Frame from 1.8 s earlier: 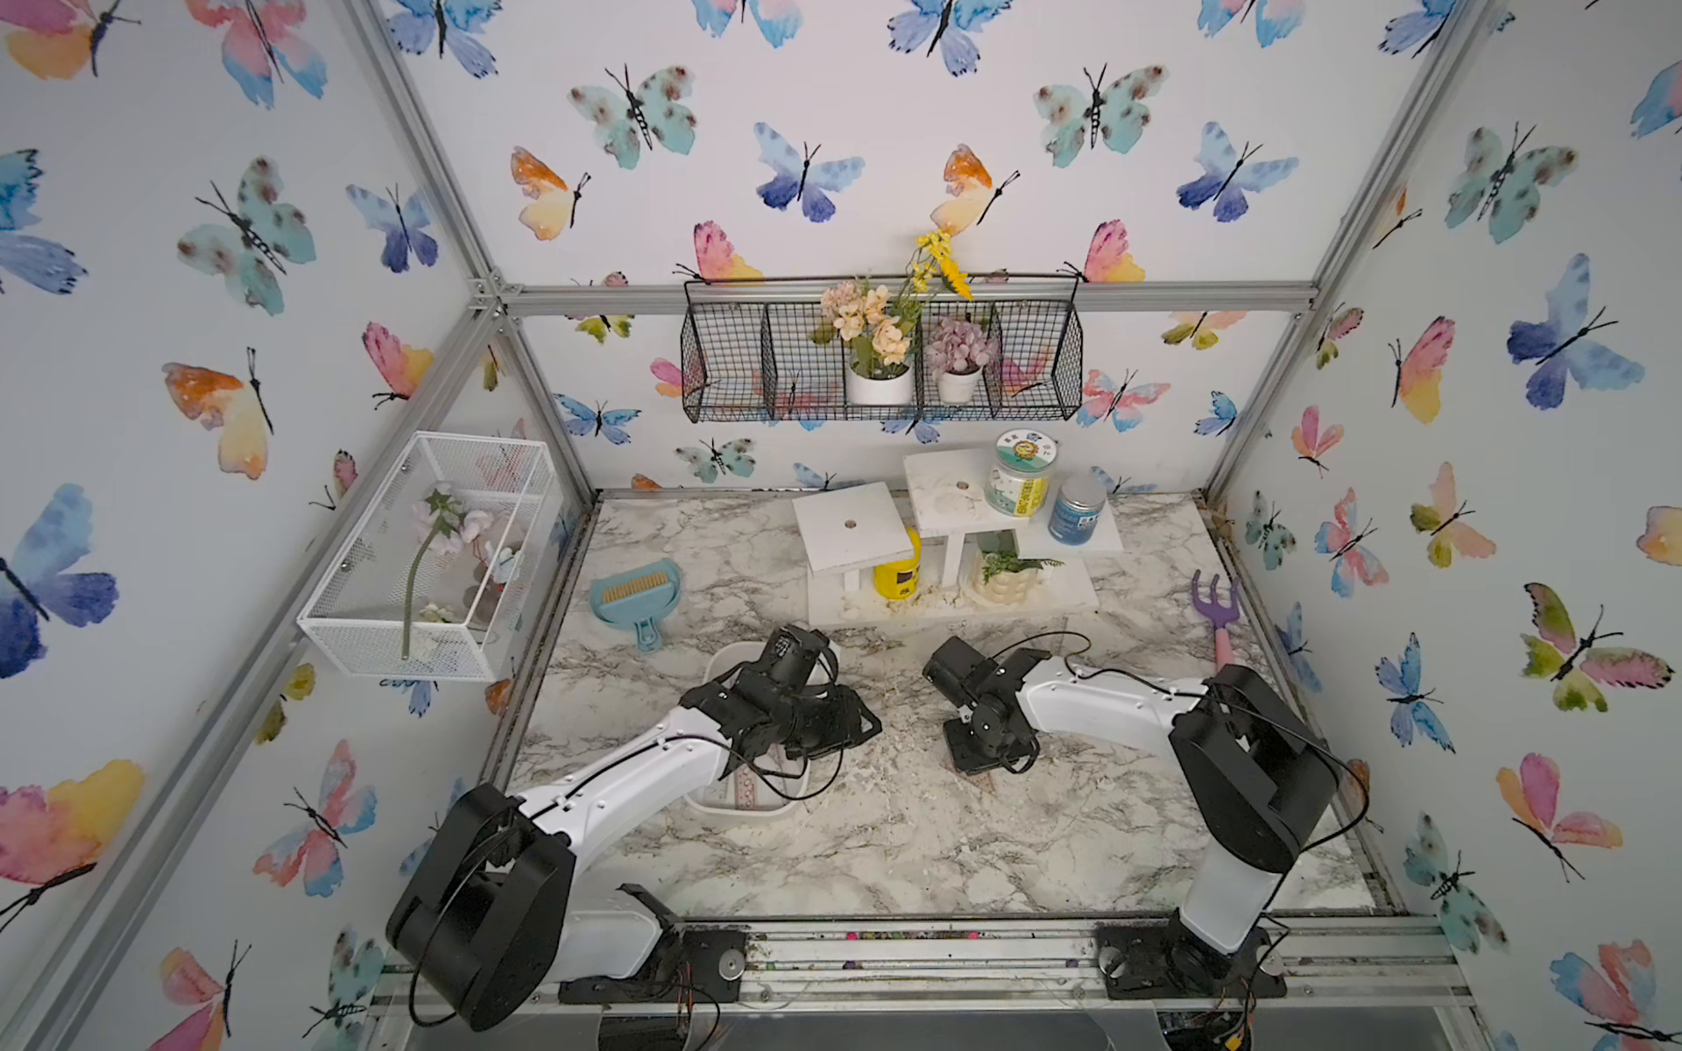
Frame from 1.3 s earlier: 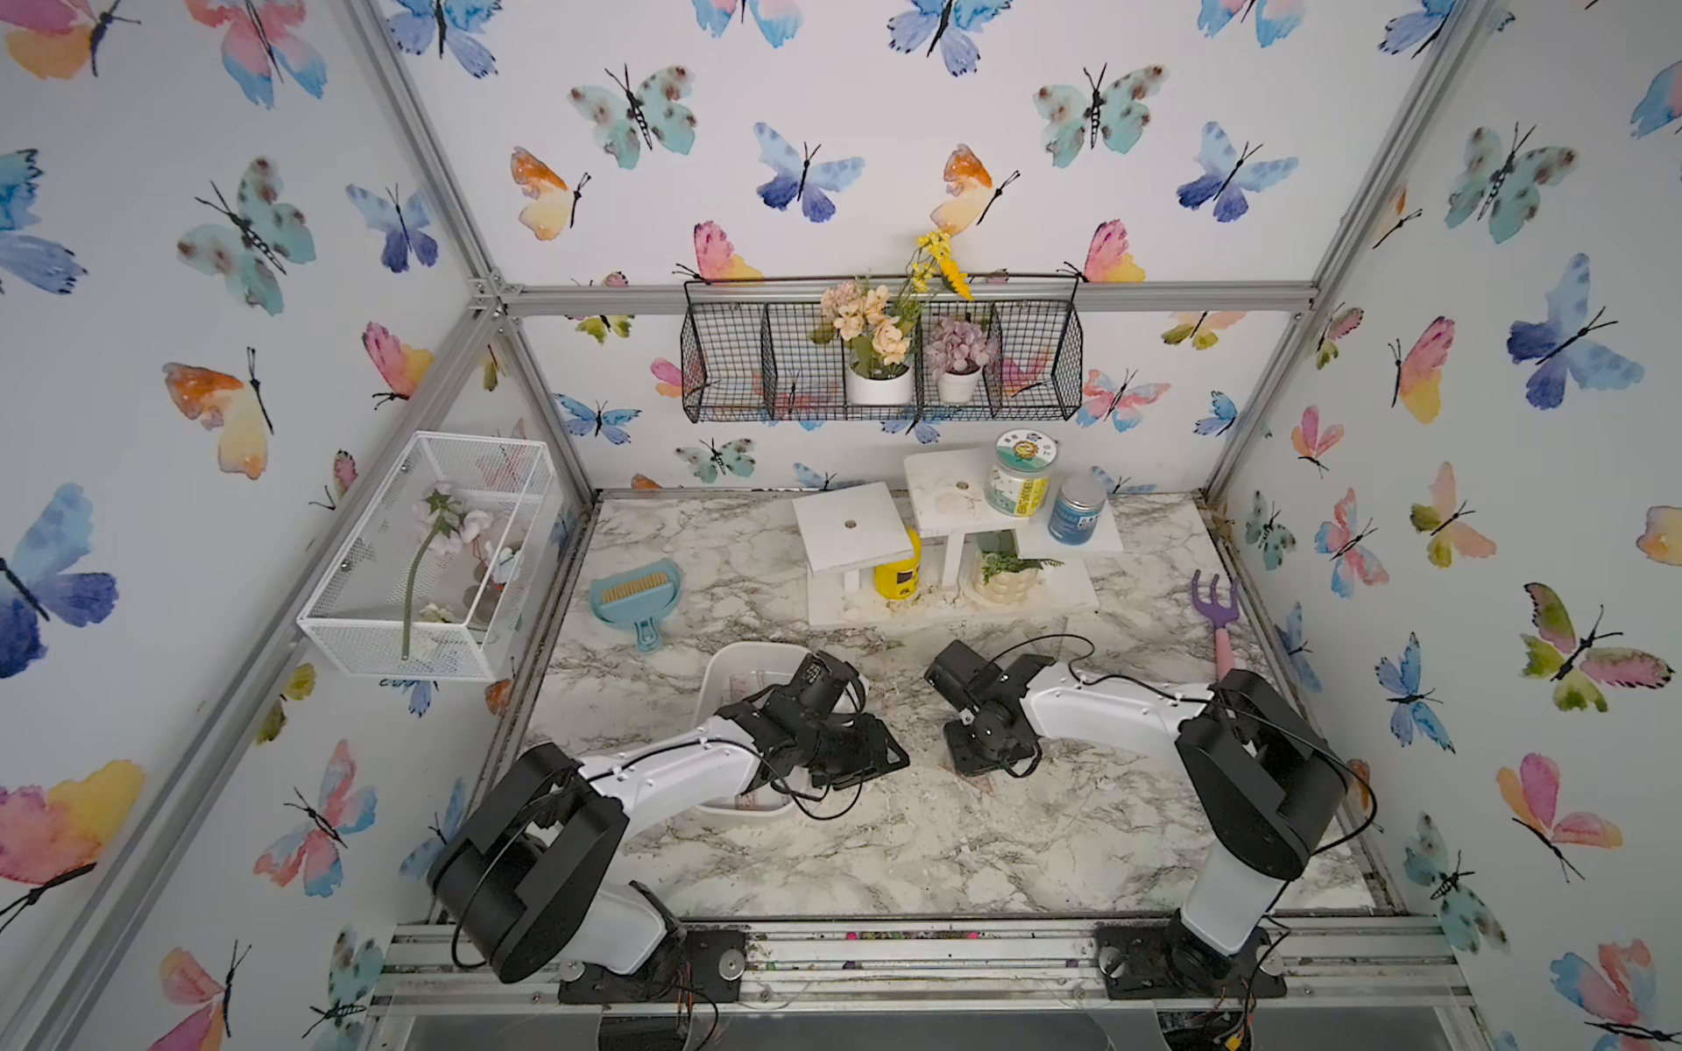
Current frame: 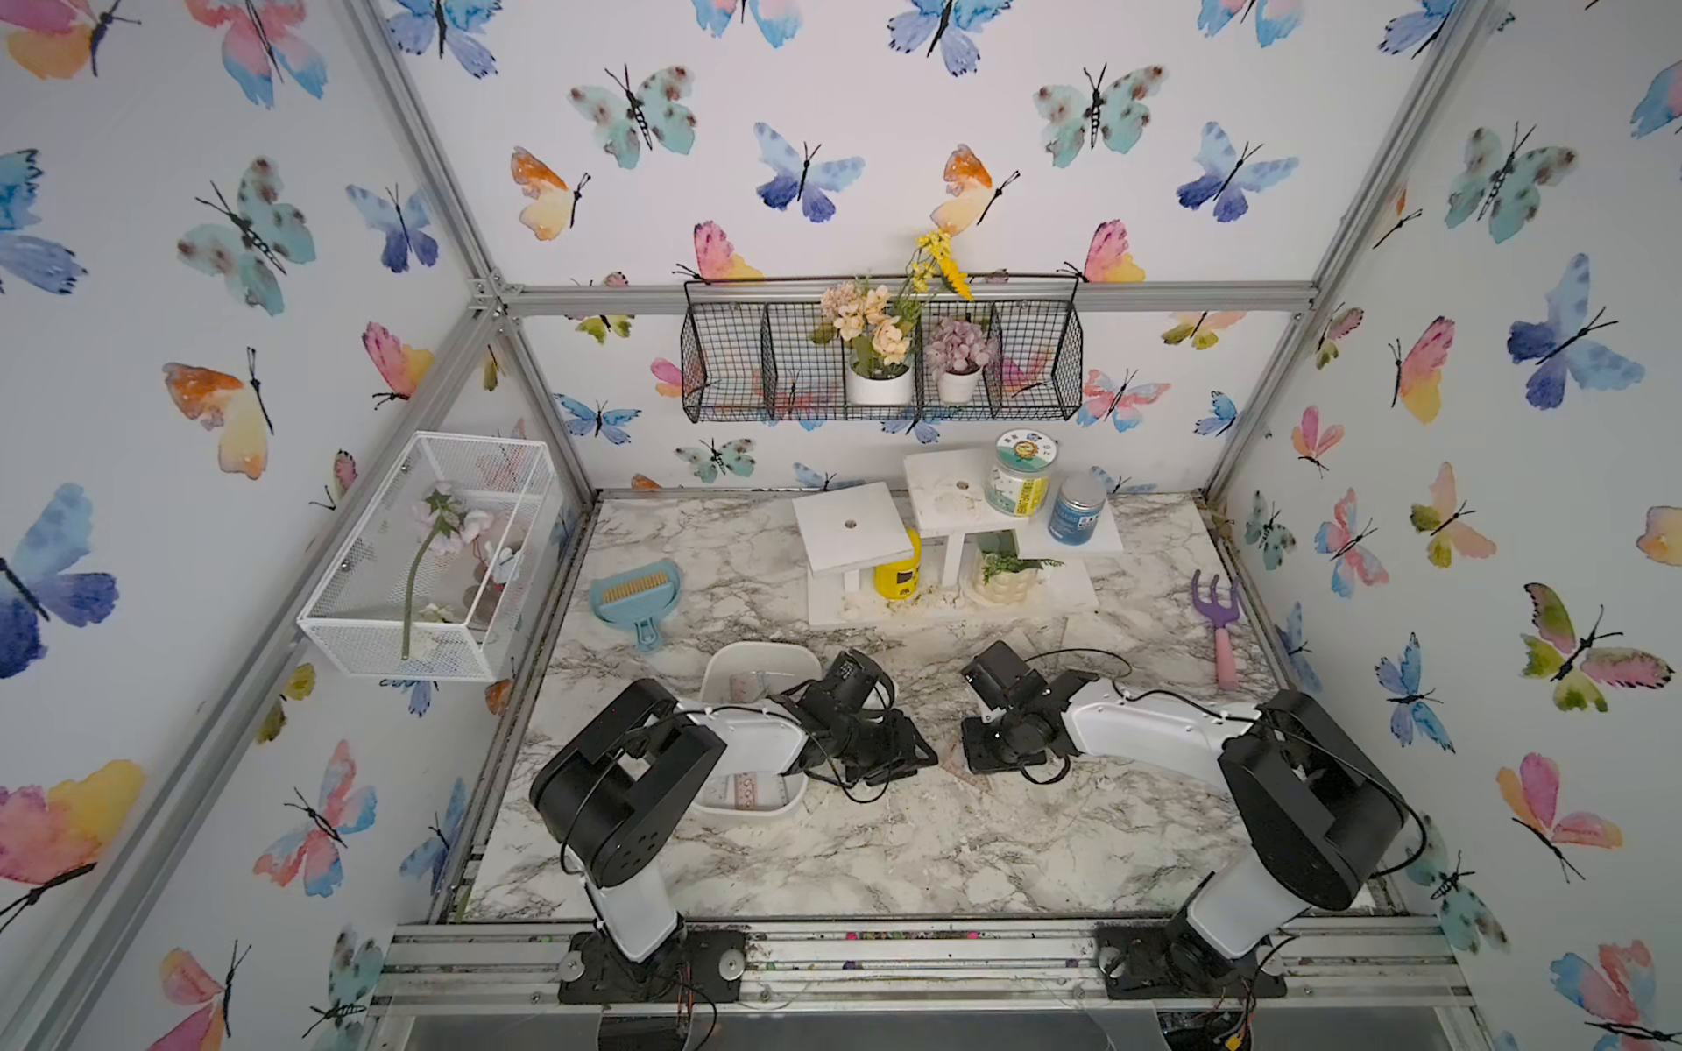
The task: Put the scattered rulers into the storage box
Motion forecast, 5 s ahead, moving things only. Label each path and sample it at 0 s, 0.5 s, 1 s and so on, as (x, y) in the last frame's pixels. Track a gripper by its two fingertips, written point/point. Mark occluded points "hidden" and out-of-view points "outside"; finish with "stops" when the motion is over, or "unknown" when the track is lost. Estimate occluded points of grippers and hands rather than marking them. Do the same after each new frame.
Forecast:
translucent pink ruler: (962, 757) (962, 757) (962, 757) (962, 757) (962, 757) (962, 757) (962, 757) (962, 757) (956, 750) (845, 703) (784, 728)
left gripper: (920, 772)/(938, 759) (917, 772)/(936, 759) (915, 770)/(936, 759) (912, 770)/(933, 759) (912, 772)/(930, 762) (921, 769)/(939, 756) (934, 762)/(951, 749) (942, 762)/(954, 753) (943, 751)/(952, 746) (853, 690)/(861, 683) (763, 695)/(771, 683)
right gripper: (975, 772)/(967, 759) (970, 767)/(962, 754) (970, 770)/(962, 757) (967, 772)/(959, 759) (967, 772)/(959, 759) (967, 772)/(959, 759) (967, 772)/(959, 759) (965, 770)/(957, 757) (969, 713)/(959, 696) stops

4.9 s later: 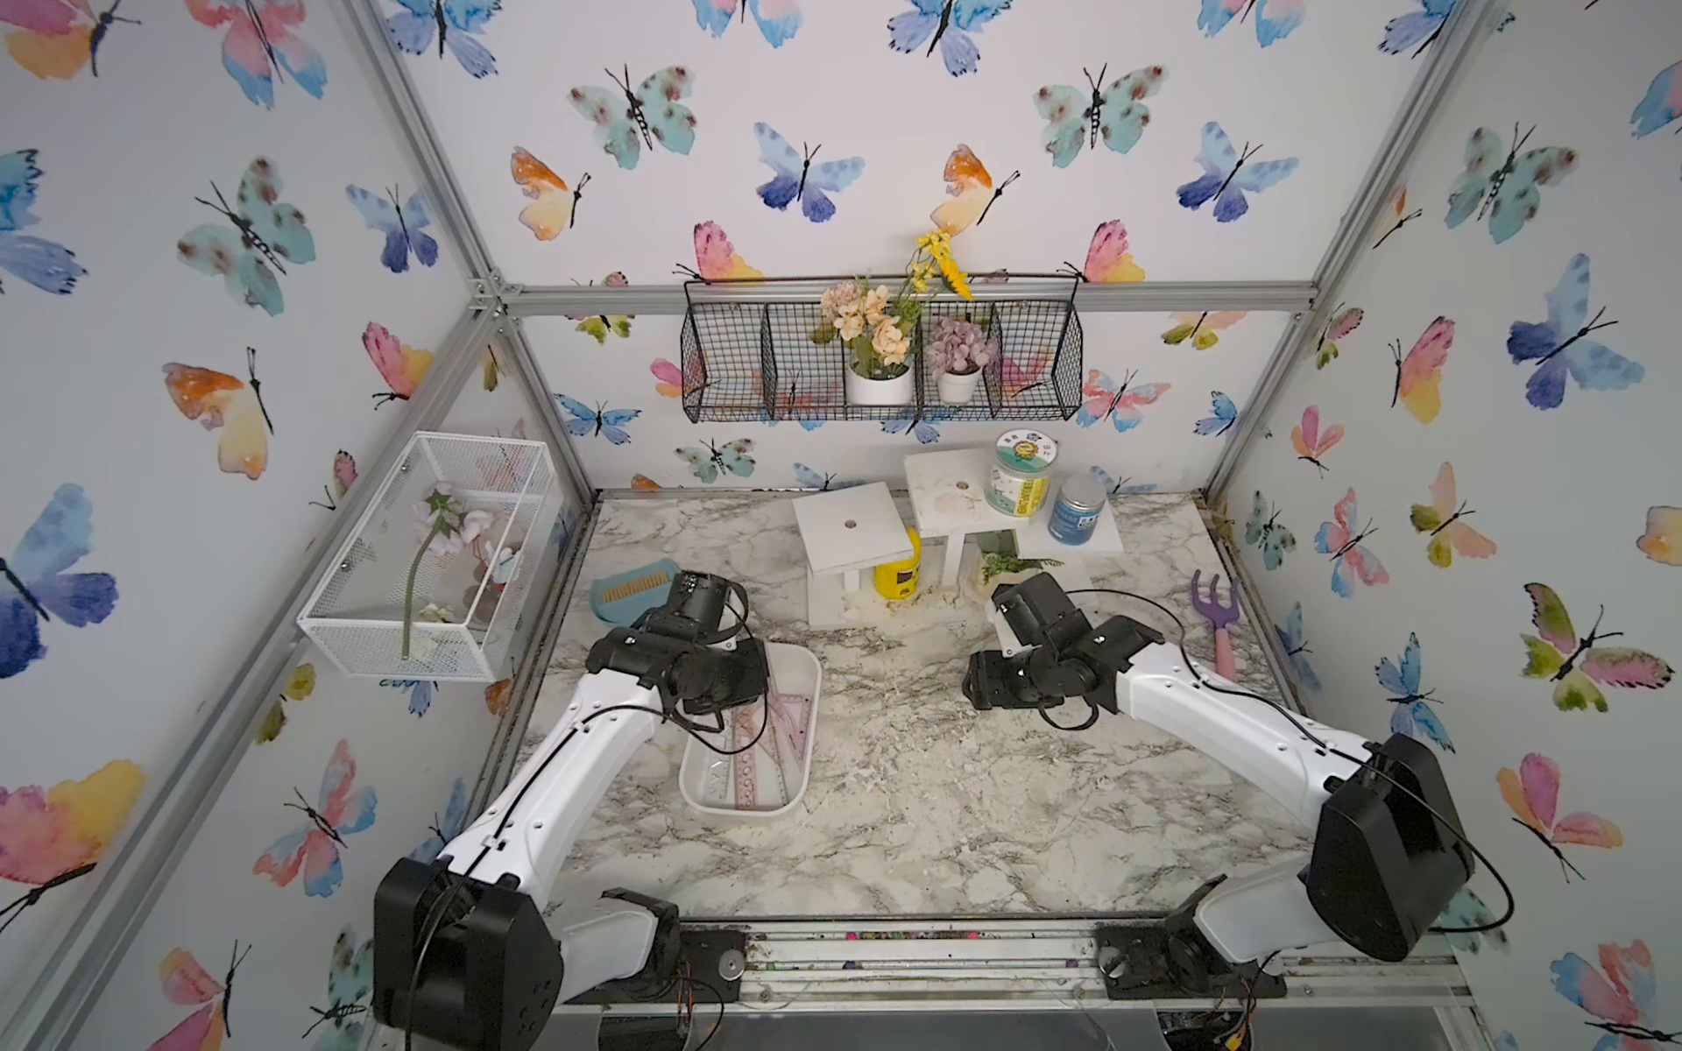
left gripper: (760, 694)/(767, 683) (774, 697)/(782, 683) (800, 703)/(818, 687) (829, 711)/(853, 694) (838, 715)/(862, 696) (838, 715)/(862, 696) (838, 715)/(862, 696) (844, 718)/(866, 699) (849, 721)/(871, 703) (858, 730)/(879, 713) (877, 743)/(896, 730)
right gripper: (972, 707)/(962, 688) (978, 703)/(969, 685) (989, 689)/(984, 672) (995, 672)/(993, 657) (991, 664)/(990, 650) (988, 661)/(985, 648) (991, 662)/(988, 649) (968, 709)/(964, 690) (948, 763)/(941, 739) (947, 800)/(939, 773) (965, 774)/(963, 752)

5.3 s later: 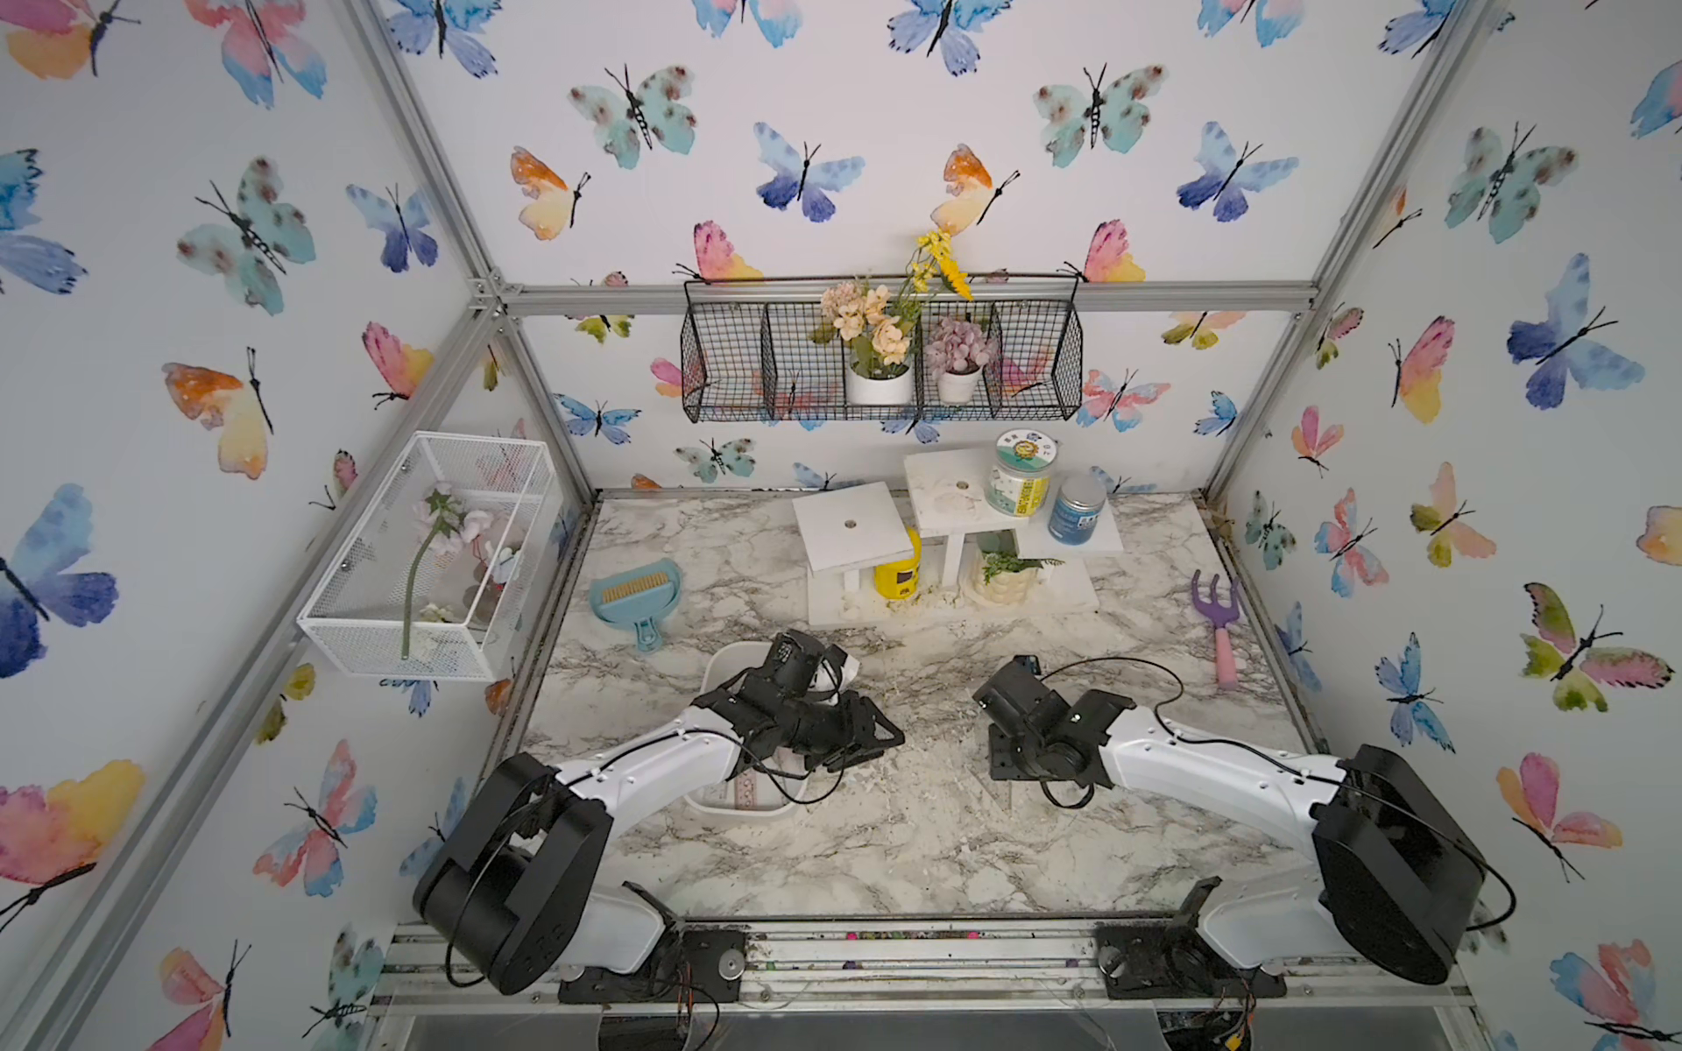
clear straight ruler: (1007, 786) (1007, 786) (1007, 786) (1007, 786) (1007, 786) (1007, 786) (1007, 786) (1007, 786) (1005, 784) (1004, 780) (919, 762)
left gripper: (883, 751)/(904, 738) (901, 765)/(922, 751) (904, 765)/(925, 751) (904, 765)/(928, 751) (928, 767)/(949, 754) (948, 772)/(969, 761) (966, 775)/(985, 765) (981, 775)/(993, 767) (988, 775)/(994, 769) (991, 775)/(996, 767) (906, 745)/(913, 737)
right gripper: (993, 778)/(991, 762) (985, 783)/(980, 770) (988, 786)/(983, 772) (991, 786)/(985, 772) (991, 783)/(985, 770) (994, 783)/(991, 770) (995, 781)/(992, 768) (993, 778)/(991, 765) (998, 755)/(993, 736) (1004, 720)/(996, 694) (994, 711)/(987, 687)

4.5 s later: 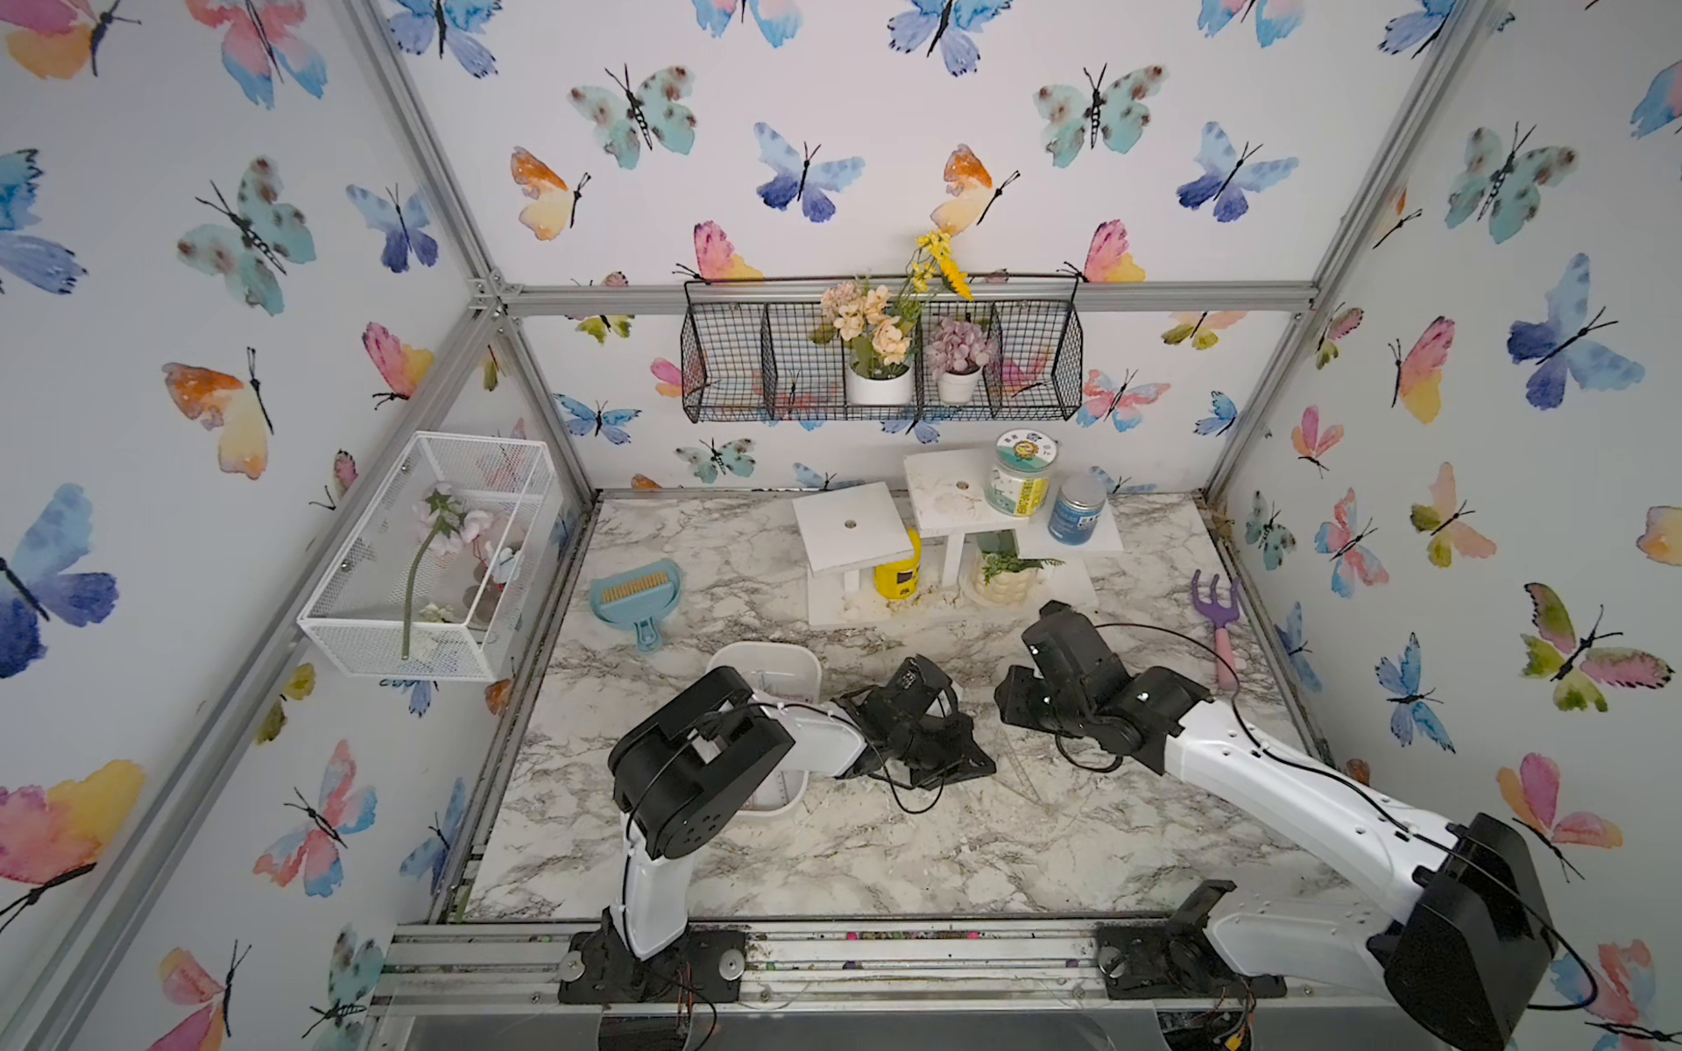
clear straight ruler: (1004, 780) (919, 762) (833, 743) (765, 731) stops
left gripper: (991, 775)/(996, 767) (906, 745)/(913, 737) (822, 715)/(829, 707) (753, 693)/(760, 685) (759, 701)/(766, 686) (780, 660)/(791, 639) (726, 560)/(758, 554) (674, 594)/(726, 591) (645, 658)/(708, 651) (639, 652)/(700, 638) (640, 653)/(702, 638)
right gripper: (1004, 720)/(996, 694) (994, 711)/(987, 687) (983, 703)/(977, 681) (971, 696)/(965, 676) (954, 694)/(945, 675) (955, 667)/(943, 637) (999, 603)/(995, 552) (1068, 605)/(1076, 561) (1114, 666)/(1126, 624) (1110, 690)/(1128, 640) (1101, 686)/(1114, 635)

